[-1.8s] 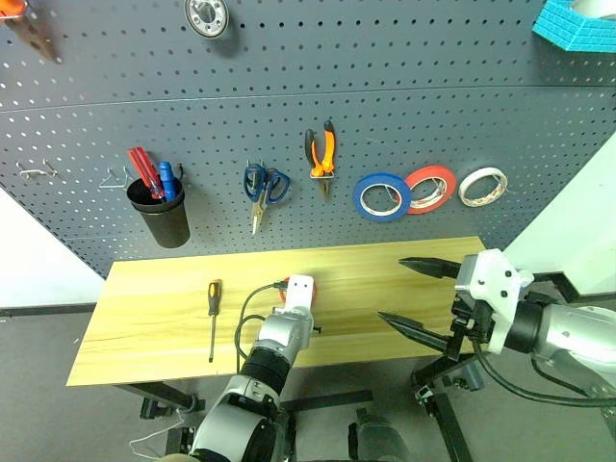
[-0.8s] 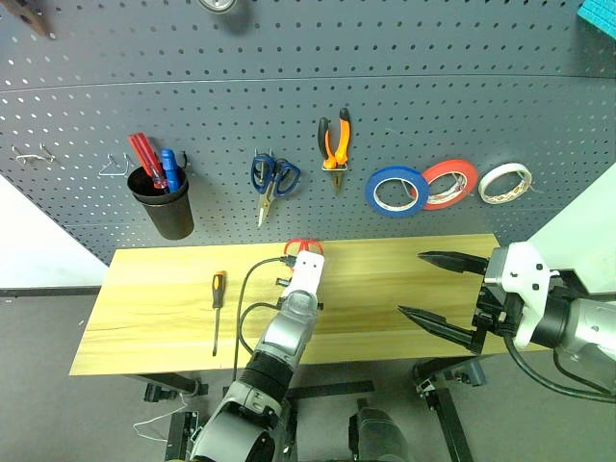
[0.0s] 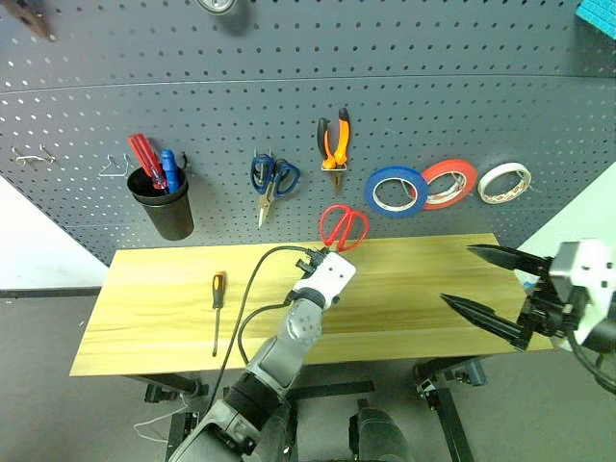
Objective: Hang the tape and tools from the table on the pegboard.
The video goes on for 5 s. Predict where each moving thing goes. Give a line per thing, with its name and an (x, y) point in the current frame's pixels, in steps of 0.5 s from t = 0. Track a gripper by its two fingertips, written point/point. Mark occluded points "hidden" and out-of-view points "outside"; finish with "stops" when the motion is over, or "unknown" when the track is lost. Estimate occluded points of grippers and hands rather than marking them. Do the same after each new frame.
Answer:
red-handled scissors: (338, 240) (313, 222) (288, 205) (267, 191) (262, 194) (261, 196) (265, 197) (269, 197) stops
left gripper: (327, 255)/(334, 258) (301, 236)/(311, 239) (274, 217)/(289, 220) (251, 201)/(269, 205) (247, 205)/(264, 209) (247, 206)/(263, 211) (252, 208)/(267, 212) (256, 209)/(271, 213) (258, 206)/(274, 210) (260, 205)/(279, 210) (239, 230)/(267, 241)
right gripper: (466, 246)/(440, 295) (481, 246)/(453, 293) (495, 246)/(465, 292) (507, 246)/(475, 292) (524, 226)/(489, 274) (539, 210)/(502, 259) (535, 214)/(498, 262) (531, 218)/(495, 266) (530, 219)/(493, 266) (529, 219)/(493, 267) (525, 222)/(487, 273)

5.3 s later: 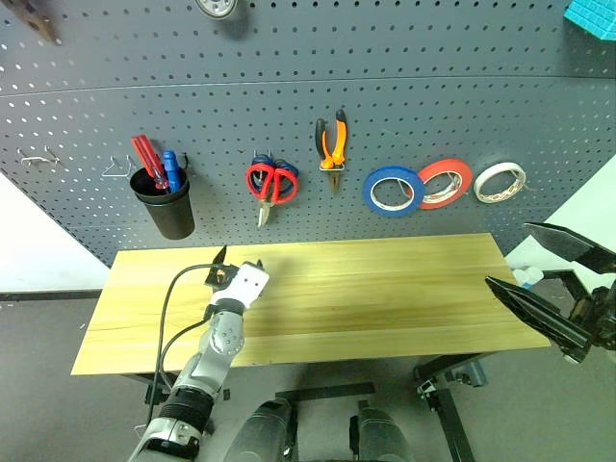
black and orange screwdriver: (218, 310) (218, 310) (218, 310) (218, 310) hidden hidden hidden (225, 279) (237, 243) (232, 189) (205, 130)
left gripper: (226, 244)/(260, 259) (209, 259)/(243, 267) (199, 272)/(232, 272) (192, 283)/(224, 278) (194, 290)/(225, 288) (203, 300)/(221, 299) (212, 296)/(220, 297) (221, 270)/(230, 272) (233, 233)/(244, 236) (226, 178)/(242, 182) (194, 119)/(219, 124)
right gripper: (523, 223)/(484, 277) (521, 230)/(483, 284) (521, 236)/(485, 289) (519, 243)/(485, 295) (511, 254)/(479, 306) (509, 256)/(477, 309) (510, 253)/(478, 306) (512, 249)/(479, 302) (513, 242)/(481, 295) (516, 236)/(483, 290) (520, 228)/(486, 283)

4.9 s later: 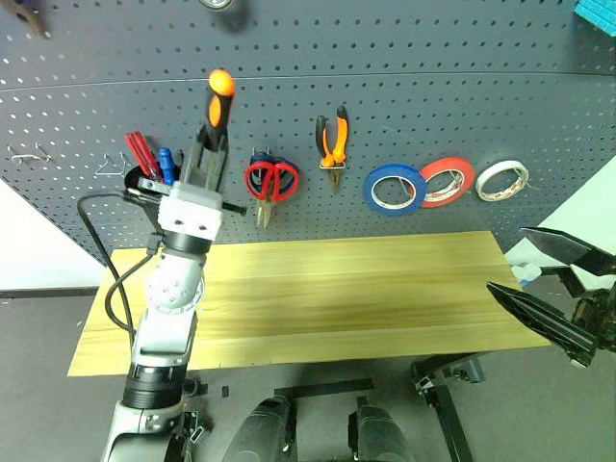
red-handled scissors: (269, 191) (267, 191) (264, 191) (263, 191) (258, 190) (258, 189) (255, 189) (256, 189) (263, 199) (270, 208) (268, 214)
black and orange screwdriver: (213, 135) (174, 113) (139, 113) (139, 144) (141, 158) (145, 173) (149, 190) hidden (169, 193) (184, 200) (184, 207)
left gripper: (203, 123)/(226, 129) (160, 100)/(189, 104) (128, 96)/(152, 102) (128, 133)/(149, 138) (121, 140)/(153, 144) (111, 146)/(158, 150) (106, 132)/(166, 138) (115, 54)/(190, 66) (235, 135)/(281, 159) (248, 224)/(279, 246) (240, 272)/(266, 290)
right gripper: (520, 228)/(486, 283) (520, 229)/(488, 282) (519, 221)/(487, 275) (521, 212)/(491, 265) (523, 207)/(493, 260) (525, 202)/(495, 255) (523, 200)/(493, 253) (514, 201)/(485, 253) (466, 218)/(439, 263) (445, 268)/(412, 300) (452, 324)/(416, 343)

